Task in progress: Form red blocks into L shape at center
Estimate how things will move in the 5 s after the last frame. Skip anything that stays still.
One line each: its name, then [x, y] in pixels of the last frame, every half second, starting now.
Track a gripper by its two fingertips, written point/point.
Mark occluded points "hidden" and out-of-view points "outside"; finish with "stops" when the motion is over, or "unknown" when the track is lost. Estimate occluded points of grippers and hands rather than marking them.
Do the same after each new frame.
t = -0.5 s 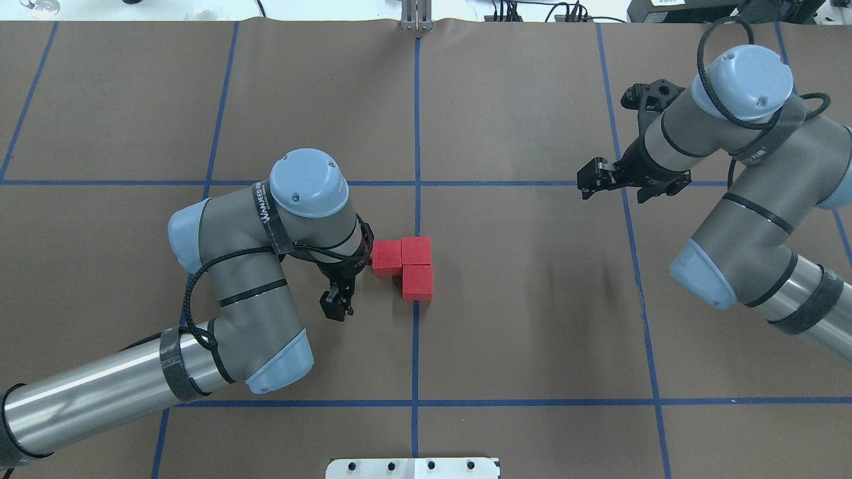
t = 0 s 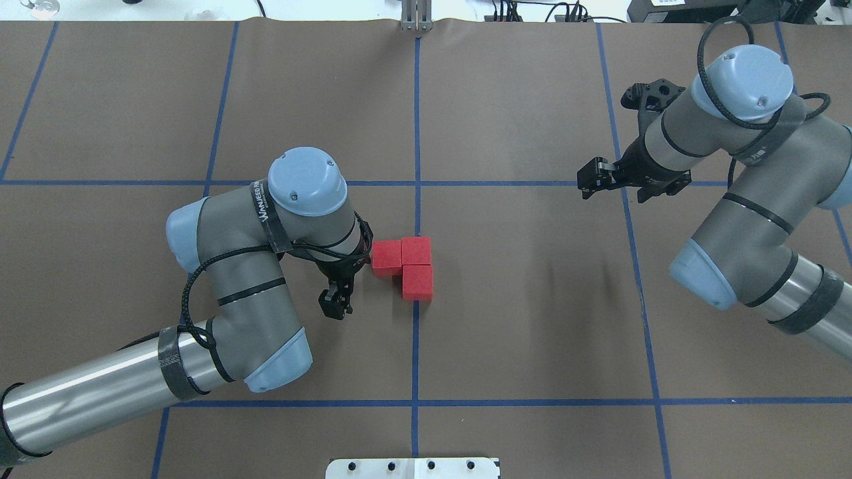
robot's left gripper: [348, 308]/[365, 262] [328, 282]/[349, 236] [212, 272]/[256, 233] [94, 229]/[150, 204] outside/[18, 186] outside outside outside outside stops
robot's right gripper: [586, 195]/[637, 198] [591, 190]/[642, 194] [630, 169]/[682, 175] [725, 161]/[777, 164] [828, 163]/outside outside outside outside outside outside outside

